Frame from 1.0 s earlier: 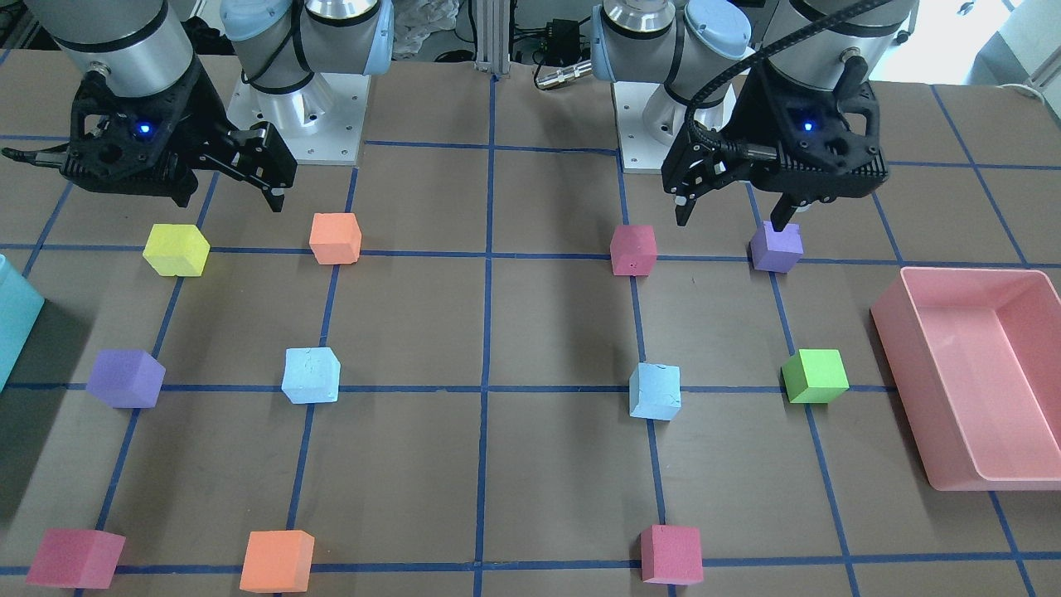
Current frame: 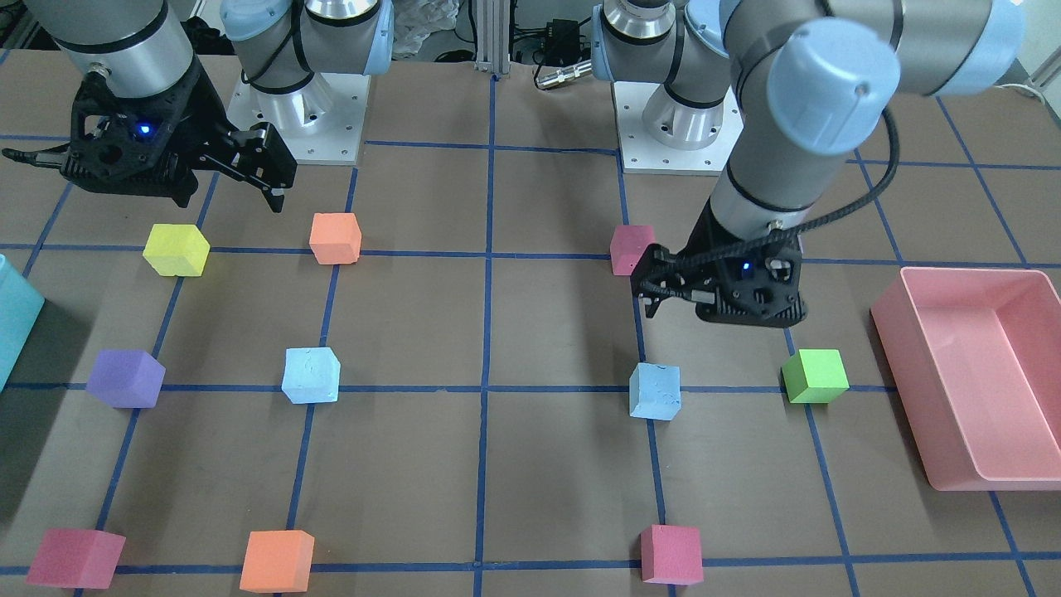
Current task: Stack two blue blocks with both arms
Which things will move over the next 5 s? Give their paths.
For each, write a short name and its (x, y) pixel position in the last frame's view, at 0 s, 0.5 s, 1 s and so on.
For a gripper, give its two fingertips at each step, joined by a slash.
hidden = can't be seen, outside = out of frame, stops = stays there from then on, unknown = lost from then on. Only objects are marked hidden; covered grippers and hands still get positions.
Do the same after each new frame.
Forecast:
light blue block: (312, 375) (312, 375) (312, 375) (312, 375) (316, 387) (326, 417) (337, 446) (378, 472) (435, 495) (468, 500) (472, 489)
light blue block: (655, 391) (655, 391) (655, 391) (655, 391) (655, 393) (656, 397) (656, 400) (660, 413) (665, 429) (672, 449) (665, 462)
robot's left gripper: (724, 319)/(650, 314) (702, 374)/(635, 370) (694, 392)/(631, 387) (685, 393)/(626, 388) (681, 391)/(624, 387) (677, 390)/(627, 386) (672, 396)/(637, 393) (683, 414)/(646, 410) (689, 435)/(651, 431) (695, 450)/(656, 446) (704, 465)/(663, 461)
robot's right gripper: (278, 208)/(192, 203) (288, 267)/(208, 262) (306, 358)/(235, 355) (331, 378)/(267, 376) (336, 386)/(277, 384) (320, 408)/(286, 408) (329, 450)/(293, 450) (410, 524)/(374, 521) (469, 536)/(435, 533) (478, 517)/(445, 514) (490, 508)/(445, 503)

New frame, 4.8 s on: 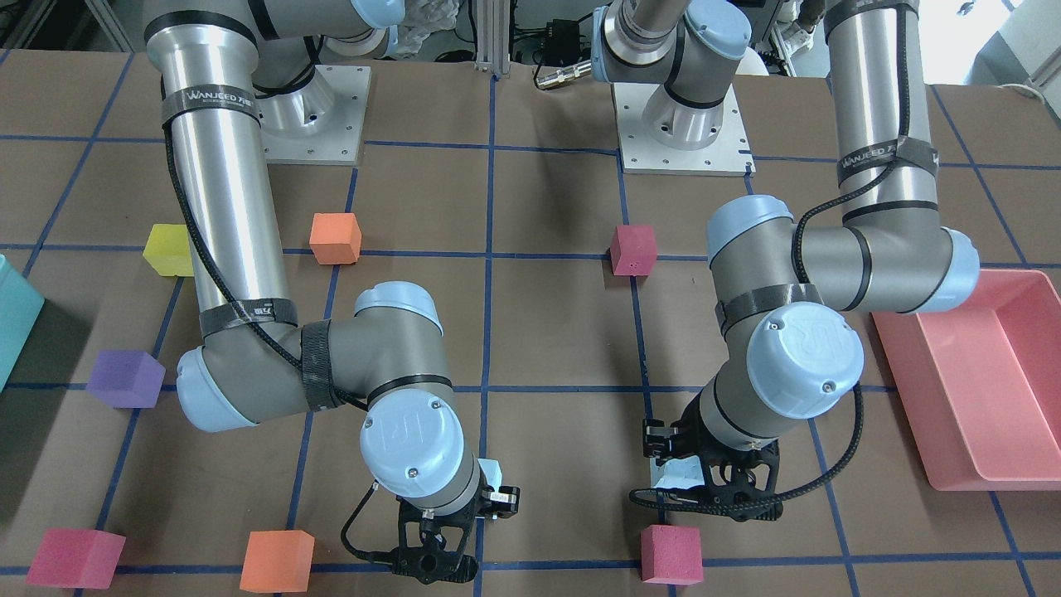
light blue block: (676, 463) (646, 462) (616, 461) (575, 464) (523, 470) (474, 476) stops
robot's left gripper: (700, 461)/(660, 457) (705, 467)/(664, 463) (665, 456)/(623, 454) (585, 452)/(543, 451) (525, 472)/(483, 469) (502, 480)/(461, 477) (496, 479)/(451, 476) (508, 477)/(436, 471) (599, 417)/(516, 405) (715, 270)/(626, 253) (776, 194)/(695, 186)
robot's right gripper: (484, 509)/(451, 505) (496, 503)/(430, 494) (418, 475)/(344, 462) (301, 380)/(219, 371) (266, 270)/(185, 260) (281, 233)/(200, 224) (291, 228)/(212, 222) (285, 224)/(204, 217) stops

